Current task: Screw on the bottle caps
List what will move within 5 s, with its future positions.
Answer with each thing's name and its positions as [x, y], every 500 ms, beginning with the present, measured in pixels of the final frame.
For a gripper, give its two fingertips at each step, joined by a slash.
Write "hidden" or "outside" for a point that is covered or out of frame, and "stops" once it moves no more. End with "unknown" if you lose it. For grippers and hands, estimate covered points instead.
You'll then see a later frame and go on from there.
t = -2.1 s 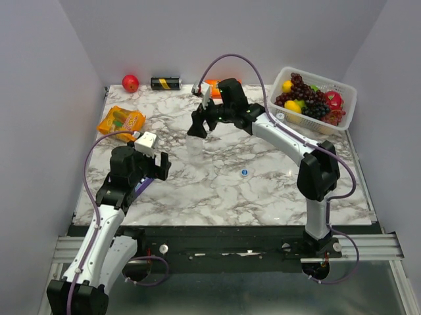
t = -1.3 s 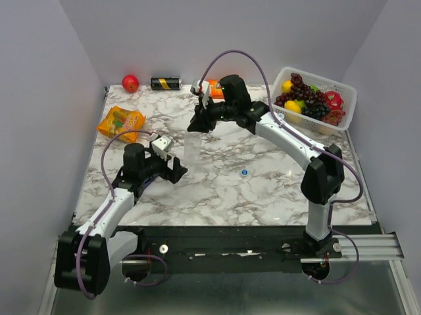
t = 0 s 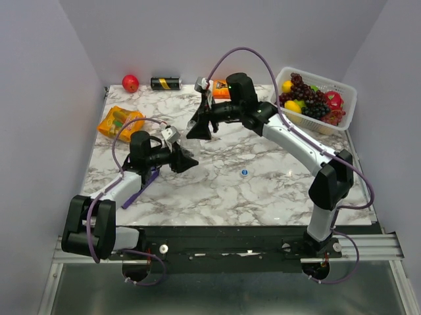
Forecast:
clear plastic bottle: [189, 144] [184, 147] [179, 142] [178, 141] [178, 141] [180, 146] [197, 159] [203, 167] [204, 167] [202, 166] [198, 161]
blue bottle cap: [244, 173] [244, 173] [244, 173] hidden hidden hidden [223, 152] [220, 156] hidden [213, 152] hidden
robot's left gripper: [194, 154]/[198, 161] [185, 156]/[191, 165] [177, 151]/[185, 158] [176, 152]/[184, 159] [176, 153]/[184, 160] [178, 156]/[186, 163] [195, 170]/[197, 180] [201, 172]/[203, 183] [201, 172]/[203, 183] [200, 170]/[203, 181] [195, 159]/[202, 168]
robot's right gripper: [187, 135]/[190, 123] [230, 149]/[230, 134] [243, 172]/[238, 160] [246, 176]/[240, 165] [247, 179]/[242, 171] [245, 175]/[243, 170] [227, 148]/[225, 141] [220, 164]/[216, 158] [219, 161]/[216, 155] [217, 162]/[213, 155] [207, 144]/[208, 139]

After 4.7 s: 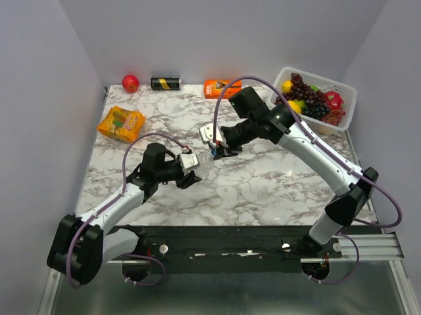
clear plastic bottle: [200, 165] [196, 158] [202, 162] [207, 170] [207, 173] [207, 173] [203, 165] [198, 156] [203, 163] [210, 180] [213, 180]
blue bottle cap: [213, 152] hidden hidden [226, 164] [226, 171] hidden [216, 150] [214, 151] [222, 162] [230, 180] [233, 180]
robot's left gripper: [199, 168]/[203, 178] [192, 160]/[199, 168] [197, 162]/[203, 171] [209, 173]/[210, 184] [208, 176]/[209, 187] [208, 176]/[209, 187] [203, 172]/[206, 183] [183, 151]/[189, 161] [183, 146]/[187, 156] [204, 184]/[204, 196] [206, 185]/[206, 197]
robot's right gripper: [213, 158]/[211, 151] [207, 144]/[210, 140] [206, 132]/[214, 115] [237, 173]/[227, 151] [236, 179]/[224, 165] [229, 176]/[223, 168] [222, 166]/[220, 159] [216, 153]/[218, 151] [223, 130]/[228, 126] [244, 177]/[237, 158] [240, 186]/[230, 173]

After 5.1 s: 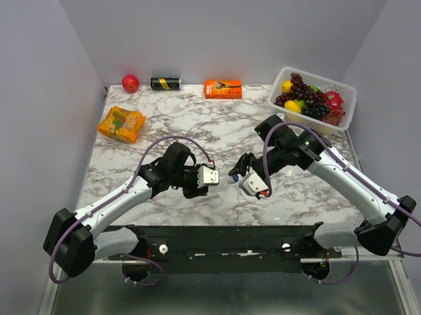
clear plastic bottle: [213, 179] [211, 177] [203, 152] [205, 142] [212, 163] [216, 174] [215, 174] [213, 172] [207, 161] [202, 155] [200, 147]
blue bottle cap: [234, 179] [230, 175] [220, 142] [223, 136] [232, 160] [237, 172] [236, 170] [232, 166] [224, 152] [219, 147] [213, 135]
robot's left gripper: [207, 183]/[207, 194] [208, 180]/[208, 191] [190, 150]/[196, 160] [185, 139]/[190, 148] [201, 175]/[203, 187] [208, 177]/[209, 188] [207, 176]/[209, 187] [206, 176]/[208, 187] [195, 165]/[201, 175] [185, 148]/[190, 157] [180, 139]/[187, 149]
robot's right gripper: [239, 186]/[229, 175] [232, 178]/[228, 173] [219, 140]/[221, 139] [220, 129]/[223, 129] [243, 170]/[237, 152] [243, 179]/[235, 167] [239, 174]/[235, 168] [236, 170]/[233, 163] [223, 154]/[224, 150] [218, 148]/[220, 148] [224, 122]/[227, 119]

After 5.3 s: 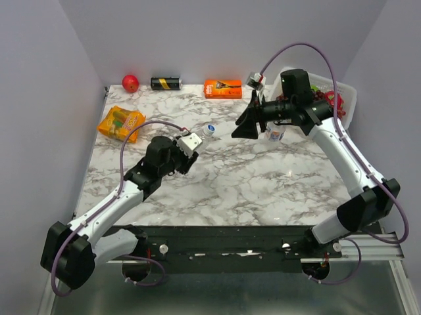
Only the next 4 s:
clear plastic bottle: [199, 142] [207, 145] [211, 142] [228, 137] [239, 134] stops
blue bottle cap: [210, 129] [214, 126] [215, 121] [226, 118] hidden hidden [238, 119] hidden hidden
robot's left gripper: [189, 150]/[197, 158] [205, 155]/[211, 163] [207, 155]/[213, 162] [190, 159]/[205, 173] [186, 160]/[201, 173] [176, 156]/[193, 167] [171, 155]/[188, 164] stops
robot's right gripper: [231, 134]/[235, 124] [213, 126]/[217, 113] [206, 127]/[207, 123] [227, 121]/[229, 116] [235, 120]/[238, 115] [233, 120]/[236, 115] [232, 125]/[236, 118] [230, 129]/[238, 117] [231, 125]/[242, 109]

